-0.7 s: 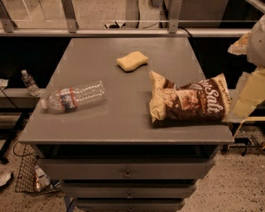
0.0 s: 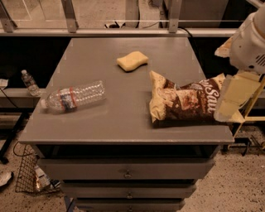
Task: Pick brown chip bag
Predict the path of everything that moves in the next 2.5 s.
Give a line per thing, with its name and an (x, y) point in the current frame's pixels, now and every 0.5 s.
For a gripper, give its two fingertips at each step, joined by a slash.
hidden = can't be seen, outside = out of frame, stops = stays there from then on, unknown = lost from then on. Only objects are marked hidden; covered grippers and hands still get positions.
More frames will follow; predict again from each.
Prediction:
brown chip bag: (192, 101) (192, 101) (192, 101) (192, 100) (196, 95) (200, 91)
robot gripper: (221, 119)/(216, 54) (196, 121)/(194, 66) (178, 123)/(177, 83) (173, 115)/(173, 91) (178, 100)/(179, 84) (185, 87)/(185, 77)

